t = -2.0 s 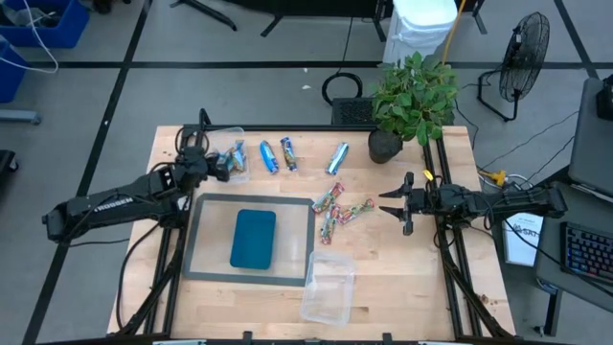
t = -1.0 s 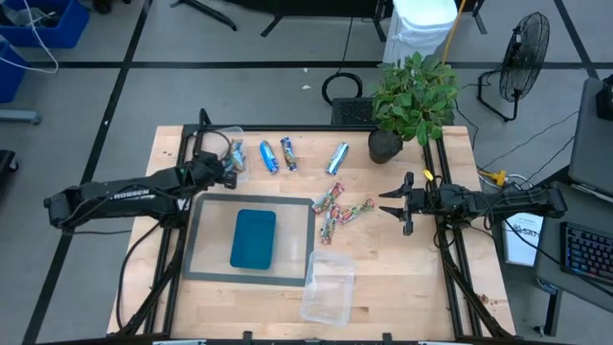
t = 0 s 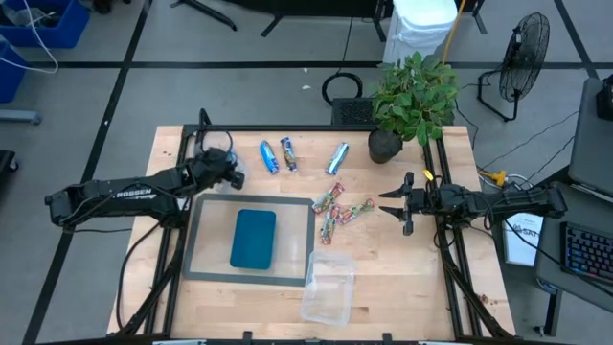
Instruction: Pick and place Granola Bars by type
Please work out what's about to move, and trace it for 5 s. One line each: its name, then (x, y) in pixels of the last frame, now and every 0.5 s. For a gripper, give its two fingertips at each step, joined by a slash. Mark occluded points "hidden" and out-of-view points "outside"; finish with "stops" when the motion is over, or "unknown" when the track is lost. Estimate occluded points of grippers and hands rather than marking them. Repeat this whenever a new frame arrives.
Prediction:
silver-blue granola bar: (337, 158) (337, 158) (337, 158) (337, 158) (337, 158) (337, 158) (336, 158) (334, 162) (325, 172) stops
robot's left gripper: (233, 161)/(237, 163) (245, 143)/(249, 145) (270, 157)/(272, 162) (253, 157)/(255, 162) (254, 166)/(256, 171) stops
robot's right gripper: (379, 206)/(380, 196) (379, 206)/(380, 196) (378, 195)/(380, 185) (358, 173)/(361, 164) (337, 178)/(336, 169) (333, 167)/(334, 159) (340, 161)/(341, 154) (338, 163)/(338, 158) (331, 171)/(331, 171) (325, 174)/(324, 170) (332, 170)/(332, 162)

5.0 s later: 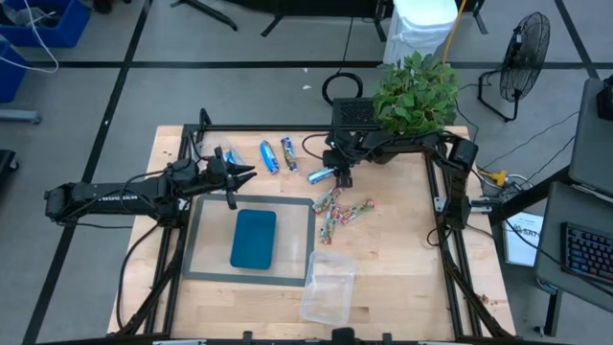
silver-blue granola bar: (324, 173) (325, 173) (310, 178) (314, 189) (317, 200) (318, 204) (318, 204) (318, 204) (319, 205) (319, 205) (313, 202)
robot's left gripper: (255, 167)/(256, 172) (255, 167)/(256, 172) (257, 169)/(259, 174) (280, 182)/(280, 188) (303, 187)/(304, 204) (309, 197)/(308, 213) (310, 200)/(307, 215) (310, 202)/(308, 216) (319, 203)/(317, 217) (318, 206)/(317, 212) (316, 204)/(315, 206)
robot's right gripper: (332, 170)/(332, 162) (333, 168)/(333, 168) (317, 172)/(317, 172) (320, 184)/(320, 184) (319, 195)/(319, 195) (321, 198)/(321, 198) (321, 198)/(321, 198) (321, 198)/(321, 198) (321, 198)/(321, 198) (321, 198)/(321, 198) (325, 198)/(323, 191)

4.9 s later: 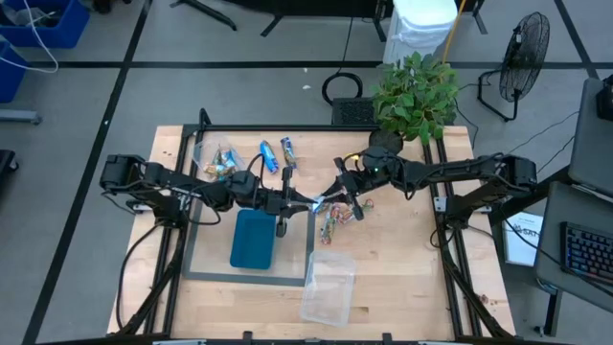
silver-blue granola bar: (318, 203) (293, 196) (273, 192) (264, 193) (255, 210) (245, 231) (242, 238) (243, 242) stops
robot's left gripper: (317, 206)/(317, 208) (298, 197)/(298, 199) (270, 191)/(271, 193) (266, 188)/(266, 190) (266, 207)/(266, 208) (249, 227)/(250, 228) (249, 231)/(249, 232) (243, 231)/(246, 234) (250, 220)/(256, 227) (261, 175)/(266, 181) (263, 146)/(269, 151)
robot's right gripper: (322, 198)/(321, 195) (347, 189)/(345, 178) (371, 175)/(374, 166) (384, 171)/(388, 162) (384, 174)/(388, 165) (383, 178)/(387, 169) (385, 175)/(389, 167) stops

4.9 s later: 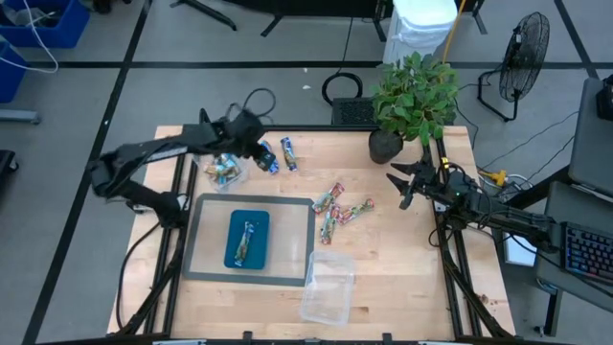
bright blue granola bar: (269, 157) (269, 157) hidden hidden hidden hidden hidden hidden (273, 170) (249, 174) (243, 213)
robot's left gripper: (262, 147)/(268, 152) (269, 157)/(277, 165) (270, 163)/(276, 172) (270, 165)/(276, 173) (270, 165)/(276, 173) (272, 168)/(273, 169) (276, 164)/(277, 164) (279, 161)/(279, 161) (278, 181)/(278, 181) (246, 174)/(246, 174) (238, 210)/(238, 210)

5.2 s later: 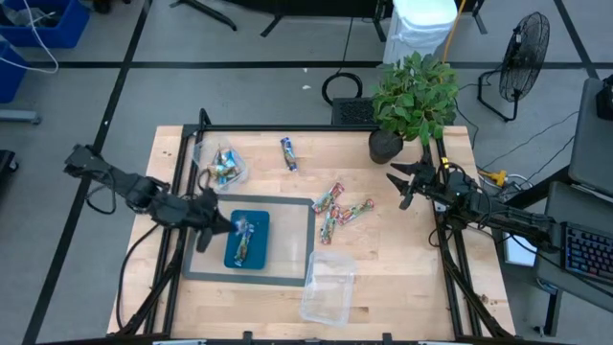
bright blue granola bar: (240, 226) (246, 230) (250, 233) (251, 234) (252, 238) (256, 248) stops
robot's left gripper: (238, 227)/(238, 227) (246, 233)/(246, 233) (251, 239)/(251, 239) (251, 238)/(251, 239) (251, 238)/(251, 239) (251, 238)/(251, 239) (253, 227)/(254, 231) (259, 186)/(261, 188) (267, 156)/(276, 163) (284, 136)/(295, 143) (283, 150)/(295, 155)

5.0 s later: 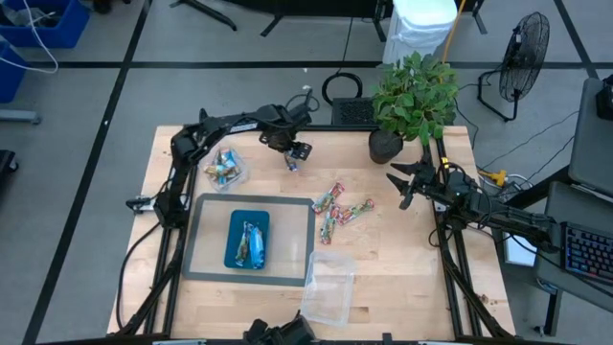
blue and brown granola bar: (288, 154) (288, 155) (289, 156) (296, 161) (309, 177) (280, 198) (247, 188) (222, 182) (230, 196) (242, 207) (248, 213)
robot's left gripper: (283, 150)/(295, 156) (281, 155)/(292, 160) (289, 160)/(289, 161) (292, 154)/(292, 154) (306, 171)/(306, 171) (281, 201)/(281, 201) (250, 188)/(250, 188) (224, 181)/(224, 181) (233, 197)/(233, 197) (245, 212)/(245, 212) (252, 218)/(252, 218)

